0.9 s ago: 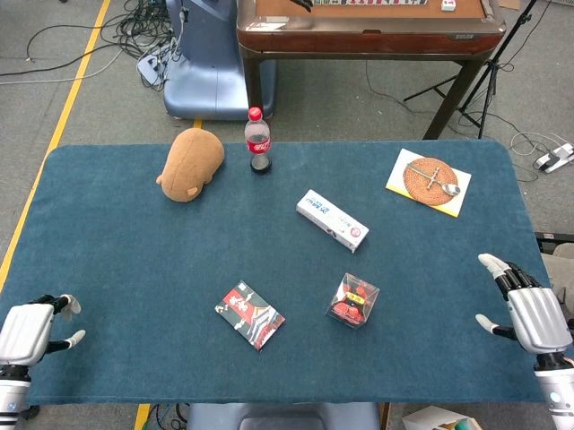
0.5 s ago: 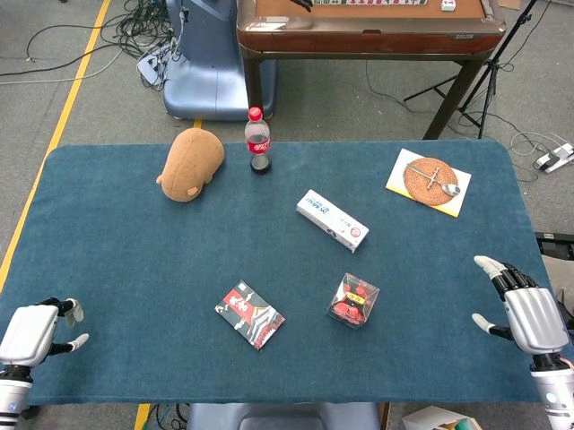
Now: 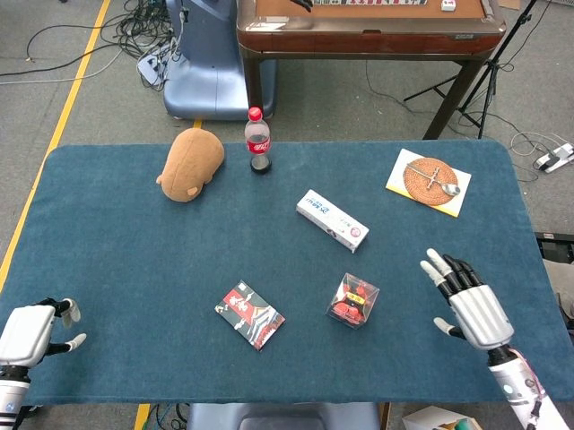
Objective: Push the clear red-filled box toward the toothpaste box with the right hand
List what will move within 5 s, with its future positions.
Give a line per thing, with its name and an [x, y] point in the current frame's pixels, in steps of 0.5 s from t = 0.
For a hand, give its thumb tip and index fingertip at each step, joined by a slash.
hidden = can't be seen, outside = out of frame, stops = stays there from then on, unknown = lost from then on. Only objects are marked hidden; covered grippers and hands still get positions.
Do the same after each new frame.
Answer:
clear box with red contents: [352, 300] [352, 300] [352, 300] [352, 300] [347, 299] [336, 293] [325, 288] [314, 285] [305, 282] stops
left robot hand: [84, 336]/[77, 320] [82, 337]/[75, 321] [82, 337]/[74, 321] [82, 338]/[74, 322] [81, 338]/[73, 322] [80, 338]/[72, 322] [78, 337]/[70, 321] stops
right robot hand: [436, 320]/[422, 263] [400, 317]/[374, 268] [383, 314]/[353, 268] [371, 311]/[340, 267] [364, 308]/[333, 263] [354, 302]/[326, 257] [344, 297]/[315, 252] [332, 293]/[303, 248] [324, 291]/[294, 246] [323, 290]/[293, 246] [334, 300]/[303, 256]

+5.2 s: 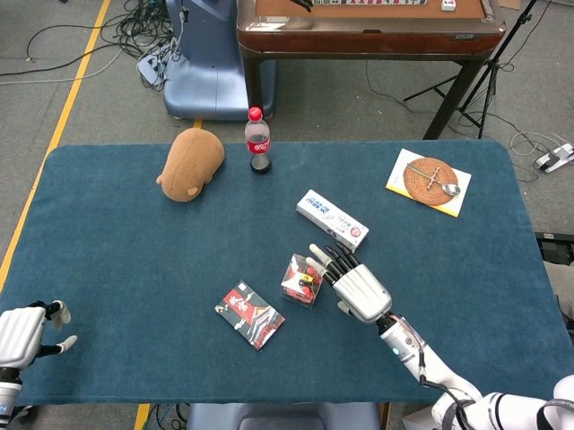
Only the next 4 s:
clear box with red contents: [303, 279] [303, 279] [303, 279] [303, 279] [305, 276] [307, 268] [310, 260] stops
left robot hand: [75, 338]/[68, 322] [74, 337]/[66, 322] [68, 336]/[60, 320] [64, 334]/[56, 319] [62, 334]/[54, 319] [61, 334]/[52, 319] [61, 334]/[52, 319] [63, 334]/[54, 319] [68, 335]/[60, 319]
right robot hand: [339, 304]/[308, 260] [330, 327]/[295, 289] [317, 346]/[280, 317] [310, 347]/[275, 325] [310, 342]/[276, 319] [312, 334]/[280, 312] [316, 327]/[284, 302] [331, 339]/[293, 305] [390, 313]/[362, 271]

